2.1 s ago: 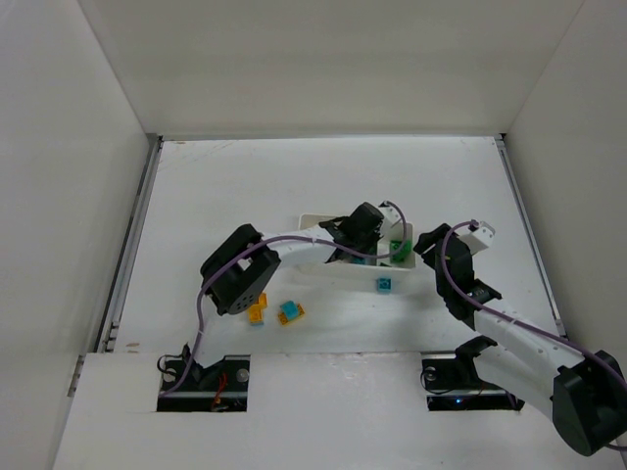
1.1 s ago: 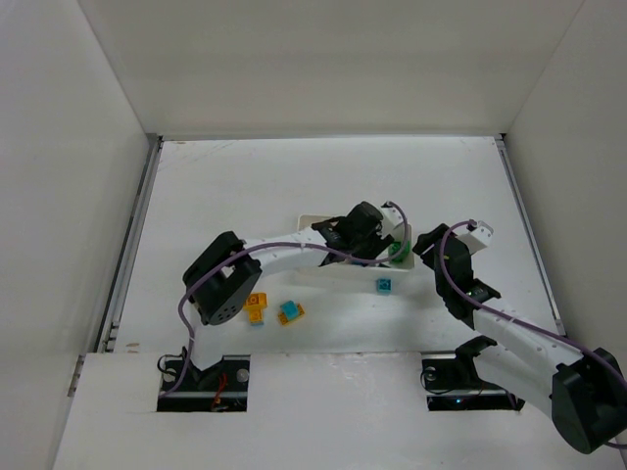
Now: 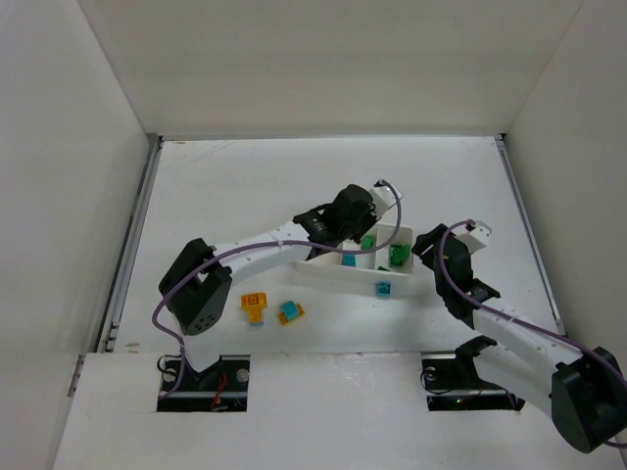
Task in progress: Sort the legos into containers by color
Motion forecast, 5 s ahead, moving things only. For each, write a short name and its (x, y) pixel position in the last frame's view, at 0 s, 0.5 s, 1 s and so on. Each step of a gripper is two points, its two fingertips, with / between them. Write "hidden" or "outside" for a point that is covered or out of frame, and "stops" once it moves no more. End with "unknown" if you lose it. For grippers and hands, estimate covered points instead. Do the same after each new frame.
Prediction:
small green lego brick: (367, 242) hidden hidden hidden hidden (368, 259) hidden hidden hidden (368, 260) (367, 260)
robot's left gripper: (363, 219)/(366, 223) (359, 239)/(369, 253) (364, 238)/(374, 255) (367, 244)/(369, 248) (363, 220)/(366, 224) (375, 230)/(379, 235) (360, 230)/(370, 243) (360, 235)/(368, 246) (362, 232)/(365, 236) (362, 215)/(371, 225) (351, 236)/(364, 251)

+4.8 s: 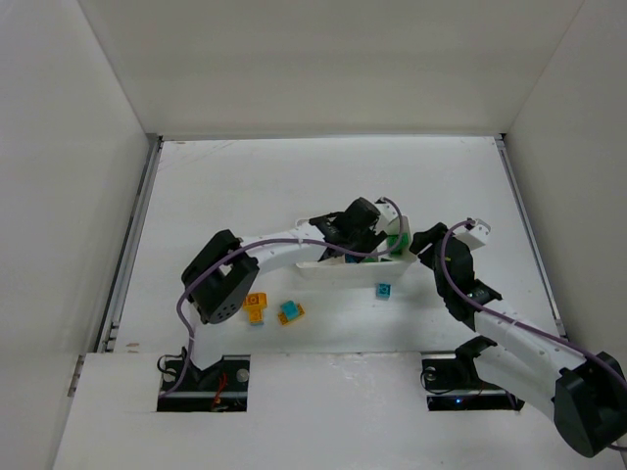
robot's left gripper: (351, 234)/(364, 249) (353, 238)/(366, 251) (355, 242)/(358, 246) (361, 217)/(365, 221) (297, 209)/(316, 214) (213, 239)/(233, 230) (222, 246)/(238, 238) (218, 247)/(233, 238) (211, 250)/(225, 238) (230, 242)/(240, 236) (257, 243)/(267, 239)
robot's right gripper: (416, 233)/(433, 244) (416, 234)/(433, 244) (416, 233)/(433, 244) (416, 234)/(432, 244) (401, 239)/(406, 240) (374, 241)/(379, 242) (364, 239)/(370, 239) (353, 246)/(360, 245) (348, 245)/(356, 244) (343, 248)/(347, 247) (360, 258)/(361, 257)

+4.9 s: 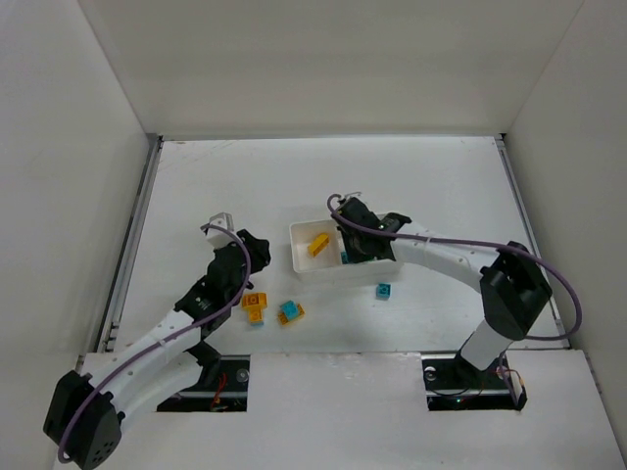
robot's left gripper: (255, 243)/(265, 240) (269, 244)/(279, 242) (266, 242)/(277, 240) (265, 245)/(276, 243) (269, 245)/(279, 244) (266, 243)/(277, 241) (266, 243)/(276, 241) (263, 244)/(274, 242) stops
robot's right gripper: (354, 256)/(356, 255) (364, 258)/(365, 258) (362, 246)/(363, 246) (346, 207)/(350, 207) (357, 252)/(358, 251) (363, 259)/(364, 258) (358, 252)/(358, 252) (347, 233)/(350, 233) (344, 229)/(358, 227) (347, 243)/(362, 242) (352, 239)/(368, 242)

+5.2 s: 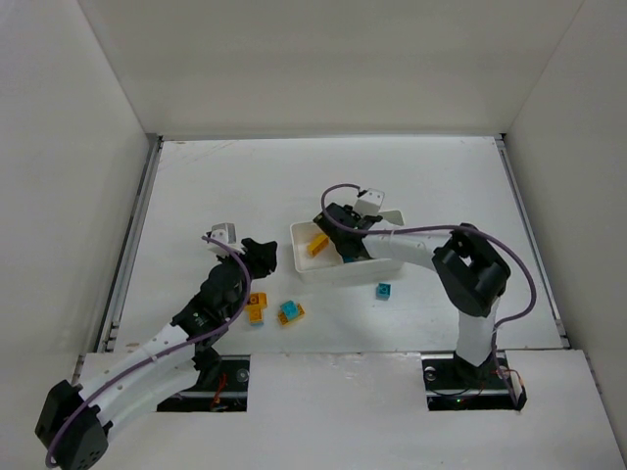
teal square lego brick: (383, 290) (383, 290) (383, 290) (383, 290) (383, 290) (383, 290) hidden hidden (357, 245) (349, 239) (354, 237)
robot's left gripper: (260, 243)/(273, 241) (264, 243)/(277, 241) (264, 244)/(277, 242) (263, 244)/(276, 242) (258, 250)/(272, 248) (243, 263)/(262, 259) (271, 284)/(291, 286) (271, 278)/(291, 279) (265, 275)/(285, 275) (263, 273)/(282, 272) (256, 267)/(276, 265)
robot's right gripper: (351, 233)/(367, 238) (354, 230)/(358, 232) (351, 229)/(357, 231) (376, 228)/(383, 231) (381, 223)/(396, 229) (366, 256)/(380, 256) (375, 291)/(395, 293) (377, 291)/(388, 292) (357, 239)/(368, 240) (347, 227)/(366, 228) (318, 267)/(332, 261)

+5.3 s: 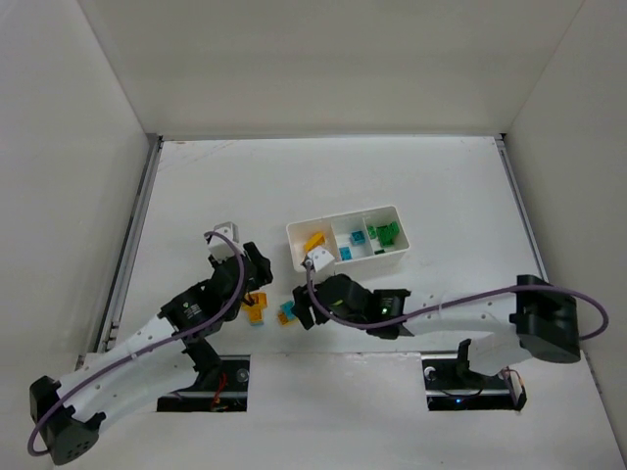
teal lego brick: (289, 309) hidden hidden (331, 264) (339, 258) (345, 254) (350, 255) (357, 253) (366, 245) (383, 244) (394, 245)
green lego brick: hidden hidden hidden (323, 266) (331, 261) (338, 258) (342, 257) (349, 253) (358, 246) (375, 244) (385, 245)
yellow rectangular lego brick: (291, 314) (289, 314) (287, 314) (308, 286) (326, 266) (333, 262) (337, 261) (341, 265) (343, 275) hidden hidden
robot's left gripper: (248, 264)/(267, 260) (245, 264)/(263, 259) (245, 265)/(263, 260) (256, 264)/(275, 259) (302, 258)/(320, 257) (317, 259)/(333, 259) (327, 257)/(335, 257) (334, 254)/(340, 254) (326, 249)/(330, 249) (335, 287)/(356, 294) (340, 310)/(359, 327)
robot's right gripper: (292, 308)/(310, 294) (284, 311)/(293, 304) (283, 313)/(292, 307) (303, 287)/(313, 283) (332, 261)/(341, 262) (342, 259)/(350, 260) (345, 259)/(352, 260) (354, 254)/(359, 256) (360, 248)/(365, 249) (374, 246)/(380, 248) (388, 247)/(395, 249)

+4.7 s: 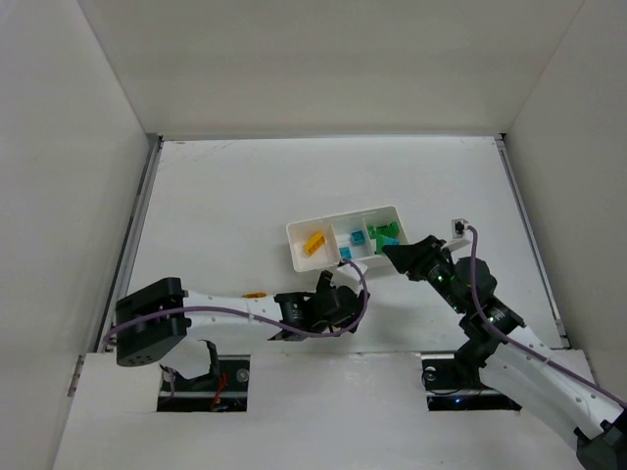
teal lego brick: (390, 243) (394, 245) (394, 246) (394, 247) (387, 251) (366, 243) (355, 239) (353, 238) (354, 237) (360, 231) (353, 225)
green lego brick: (382, 243) (385, 245) (385, 246) (385, 248) (378, 252) (358, 245) (346, 242) (344, 241) (345, 241) (329, 240) (314, 253)
robot's left gripper: (337, 298)/(359, 312) (338, 310)/(357, 327) (342, 315)/(348, 322) (313, 241)/(322, 243) (301, 232)/(320, 232) (323, 247)/(339, 241) (341, 242)/(349, 232) (342, 234)/(346, 228) (341, 233)/(345, 228) (324, 234)/(328, 229) (306, 246)/(314, 244)
robot's right gripper: (385, 246)/(391, 247) (388, 247)/(394, 250) (388, 248)/(395, 250) (388, 249)/(395, 251) (381, 254)/(388, 256) (360, 246)/(365, 248) (349, 242)/(353, 245) (347, 240)/(350, 243) (351, 238)/(353, 241) (357, 232)/(359, 235) (349, 228)/(357, 229)

